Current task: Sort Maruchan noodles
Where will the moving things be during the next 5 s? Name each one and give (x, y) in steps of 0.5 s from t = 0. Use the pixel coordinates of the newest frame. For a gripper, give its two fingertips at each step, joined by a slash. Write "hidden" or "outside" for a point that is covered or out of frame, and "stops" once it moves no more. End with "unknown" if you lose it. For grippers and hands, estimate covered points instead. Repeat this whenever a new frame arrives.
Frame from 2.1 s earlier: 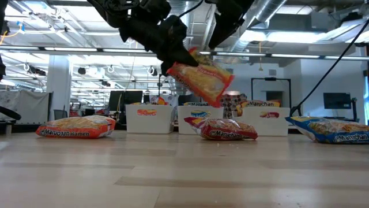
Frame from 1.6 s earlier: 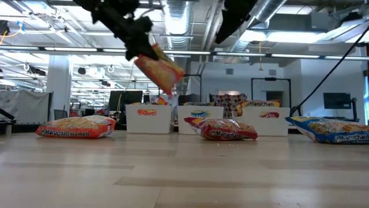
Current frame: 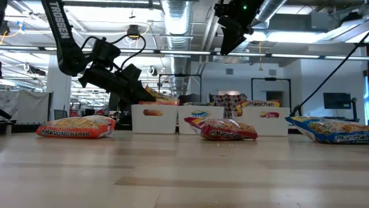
robot's left gripper: (154, 101)/(155, 100) (149, 109)/(152, 105) (143, 97)/(146, 93) (138, 45)/(137, 38) (130, 45)/(127, 35) (130, 43)/(126, 32) (130, 46)/(127, 34) (131, 43)/(127, 30) (131, 47)/(128, 35) (131, 51)/(129, 38) (129, 54)/(127, 42)
robot's right gripper: (221, 54)/(225, 54) (220, 54)/(224, 53) (220, 54)/(224, 53) (225, 55)/(228, 56) (289, 60)/(290, 66) outside outside outside outside outside (332, 98)/(332, 98)

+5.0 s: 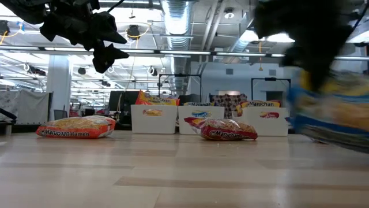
blue Maruchan ramen packet: (338, 110) (259, 82) (200, 65) (203, 81) (204, 100) (204, 110) stops
robot's left gripper: (129, 54)/(127, 42) (129, 56)/(127, 45) (130, 62)/(130, 53) (130, 62)/(130, 54) (129, 64)/(129, 56) (128, 66)/(128, 58) (127, 68)/(126, 60) (131, 62)/(130, 55) (131, 61)/(130, 53) (140, 50)/(141, 40) (160, 38)/(160, 23)
robot's right gripper: (321, 93)/(320, 94) (216, 52)/(216, 52) (200, 50)/(200, 50) (198, 68)/(198, 68) (200, 89)/(200, 89) (195, 101)/(195, 101) (187, 102)/(186, 98) (195, 83)/(194, 78) (205, 65)/(204, 61) (216, 29)/(219, 27) (222, 9)/(224, 9)

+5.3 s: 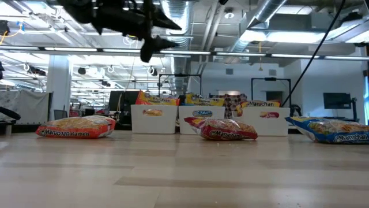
dark red Maruchan ramen packet: (222, 129) (222, 129) (222, 129) (222, 129) (222, 129) (222, 129) (222, 129) (222, 129) (221, 128) (217, 128) (215, 128)
robot's left gripper: (178, 44)/(181, 30) (184, 94)/(189, 83) (190, 102)/(195, 93) (184, 72)/(186, 59) (151, 36)/(149, 24) (138, 59)/(139, 45) (155, 86)/(158, 73) (179, 102)/(183, 87) (191, 119)/(197, 106) (192, 126)/(198, 114) (192, 127)/(198, 115)
robot's right gripper: (221, 4)/(223, 5) (221, 2)/(223, 4) (221, 3)/(223, 4) outside/(222, 3) (248, 42)/(250, 47) (247, 77)/(253, 84) (241, 101)/(249, 107) (240, 115)/(249, 121) (234, 126)/(244, 133) (227, 133)/(237, 142) (223, 130)/(224, 132)

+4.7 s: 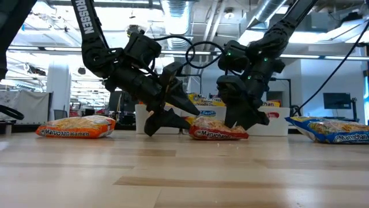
dark red Maruchan ramen packet: (216, 128) (214, 128) (230, 110) (247, 84) (260, 93) (261, 105) (261, 114) stops
robot's left gripper: (191, 127)/(198, 115) (192, 125)/(197, 112) (196, 88)/(197, 72) (172, 56)/(174, 45) (157, 48)/(160, 42) (154, 54)/(158, 49) (151, 60)/(155, 54) (150, 61)/(154, 56) (141, 72)/(145, 67) (120, 65)/(122, 59) (106, 82)/(105, 74)
robot's right gripper: (223, 128)/(231, 137) (224, 131)/(225, 131) (238, 107)/(238, 107) (253, 72)/(253, 72) (267, 84)/(267, 84) (262, 98)/(262, 98) (267, 112)/(270, 111) (263, 101)/(273, 100) (259, 84)/(269, 86) (258, 87)/(268, 89) (256, 86)/(265, 88)

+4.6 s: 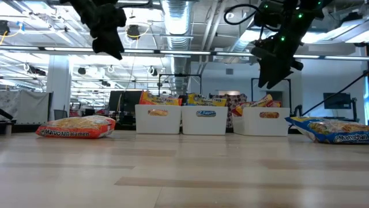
orange Maruchan ramen packet: (77, 127) (75, 127) (73, 127) (72, 128) (103, 112) (135, 96) (166, 80) (163, 85) (160, 102) (160, 104) (155, 105)
robot's left gripper: (121, 59)/(123, 53) (103, 89)/(102, 81) (100, 114)/(98, 107) (88, 134)/(85, 127) (84, 127)/(84, 127) (107, 101)/(107, 101) (163, 70)/(163, 70) (160, 71)/(160, 71) (158, 95)/(158, 95) (159, 99)/(159, 99) (156, 99)/(156, 99)

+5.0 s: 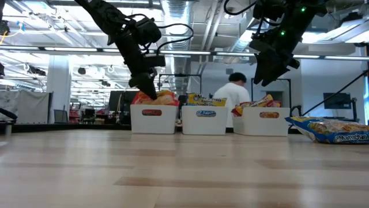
robot's left gripper: (156, 99)/(156, 99) (158, 97)/(158, 97) (157, 97)/(157, 98) (159, 86)/(159, 89) (174, 79)/(174, 77) (173, 100)/(173, 99) (171, 107)/(172, 105) (172, 112)/(172, 109) (174, 88)/(174, 84) (161, 50)/(159, 43) (145, 35)/(141, 24)
robot's right gripper: (253, 83)/(262, 86) (253, 83)/(262, 86) (254, 83)/(262, 86) (254, 83)/(262, 86) (254, 84)/(262, 86) (254, 84)/(263, 86) (254, 84)/(262, 86) (254, 83)/(262, 86) (254, 83)/(262, 86) (254, 83)/(261, 87) (271, 85)/(276, 92)

